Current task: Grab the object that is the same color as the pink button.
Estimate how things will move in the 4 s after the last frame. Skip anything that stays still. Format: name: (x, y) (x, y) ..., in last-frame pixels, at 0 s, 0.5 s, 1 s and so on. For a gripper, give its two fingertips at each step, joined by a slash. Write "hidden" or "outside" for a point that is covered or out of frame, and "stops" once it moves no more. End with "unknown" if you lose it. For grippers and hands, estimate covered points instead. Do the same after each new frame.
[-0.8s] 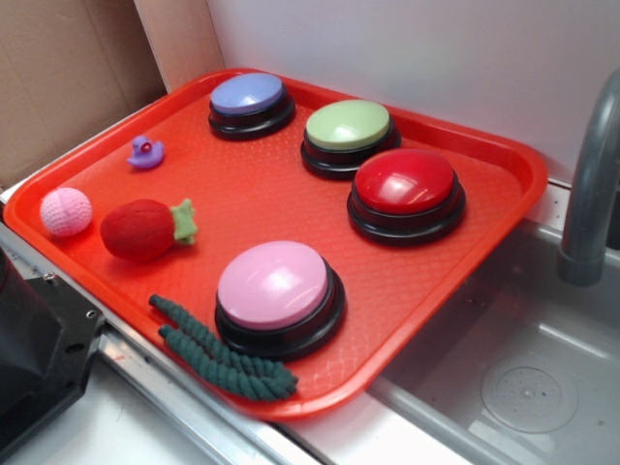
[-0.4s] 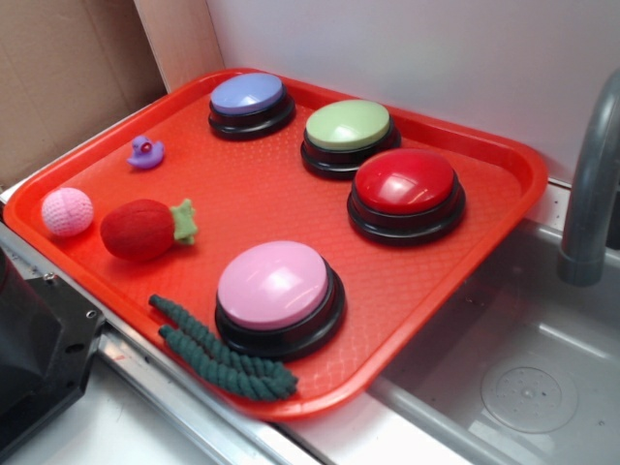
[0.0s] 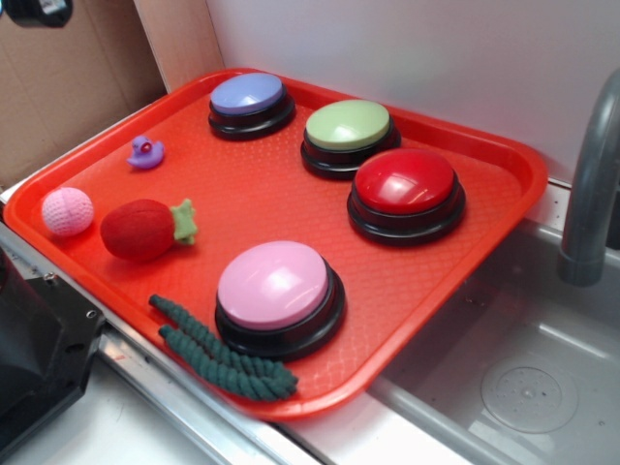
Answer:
pink crocheted ball: (67, 212) (67, 212) (67, 212) (67, 212) (67, 212) (68, 212) (73, 210) (53, 149) (55, 52)
robot's right gripper: (5, 27)/(59, 30) (13, 79)/(54, 95) outside/(34, 151) outside/(33, 171) outside/(38, 183) (36, 211)/(71, 230) (78, 211)/(103, 230) (53, 164)/(77, 176) (50, 36)/(79, 50)

